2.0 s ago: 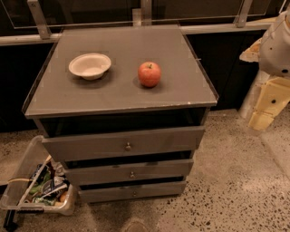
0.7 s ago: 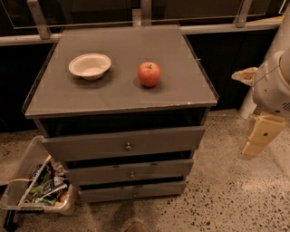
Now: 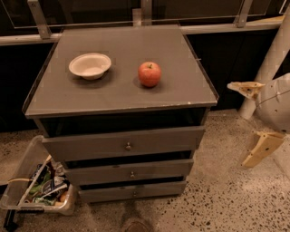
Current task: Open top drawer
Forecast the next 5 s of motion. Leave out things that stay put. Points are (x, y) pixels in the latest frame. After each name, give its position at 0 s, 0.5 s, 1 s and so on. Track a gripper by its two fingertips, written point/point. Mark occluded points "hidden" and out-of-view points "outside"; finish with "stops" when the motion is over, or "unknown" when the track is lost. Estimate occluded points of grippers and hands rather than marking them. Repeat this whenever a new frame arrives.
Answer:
robot gripper: (228, 86)/(241, 167) (218, 88)/(234, 168) (208, 96)/(223, 171) (198, 106)/(210, 174) (183, 113)/(189, 173) (180, 114)/(186, 172) (172, 115)/(177, 172) (167, 115)/(170, 170) (162, 115)/(164, 167) (160, 114)/(162, 164) (161, 115)/(161, 162)

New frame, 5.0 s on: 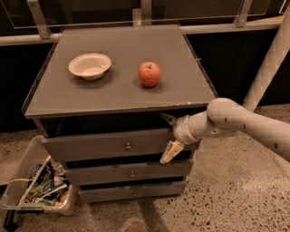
gray top drawer: (124, 138) (124, 140) (124, 141) (123, 143) (123, 144) (123, 144) (123, 145) (123, 145) (123, 146) (123, 148) (122, 151)
robot gripper: (161, 115)/(161, 162) (159, 122)/(159, 157) (157, 129)/(157, 151) (155, 135)/(155, 149) (155, 136)/(155, 151) (156, 137)/(156, 151) (157, 137)/(157, 152) (159, 134)/(159, 166) (159, 139)/(159, 161) (160, 144)/(160, 159) (161, 148)/(162, 164)

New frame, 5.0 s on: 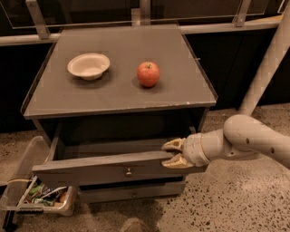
gray top drawer: (122, 151) (122, 151) (122, 151) (122, 151) (122, 151) (122, 152) (122, 155) (121, 160) (121, 163) stops
robot gripper: (161, 148)/(162, 164) (162, 148)/(162, 164) (162, 149)/(162, 164) (163, 147)/(163, 169) (169, 145)/(169, 185) (175, 148)/(175, 192) (178, 159)/(178, 181) (178, 170)/(179, 181) (179, 175)/(180, 186) stops

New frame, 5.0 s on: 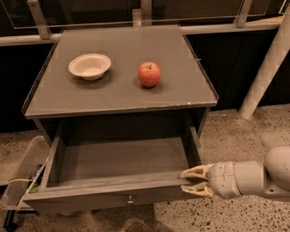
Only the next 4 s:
robot gripper: (180, 175)/(181, 187) (180, 171)/(182, 194) (181, 159)/(187, 215) (178, 167)/(180, 199) (178, 175)/(179, 193) (178, 176)/(179, 194) (180, 180)/(181, 198) (181, 179)/(182, 201) (181, 178)/(185, 213)

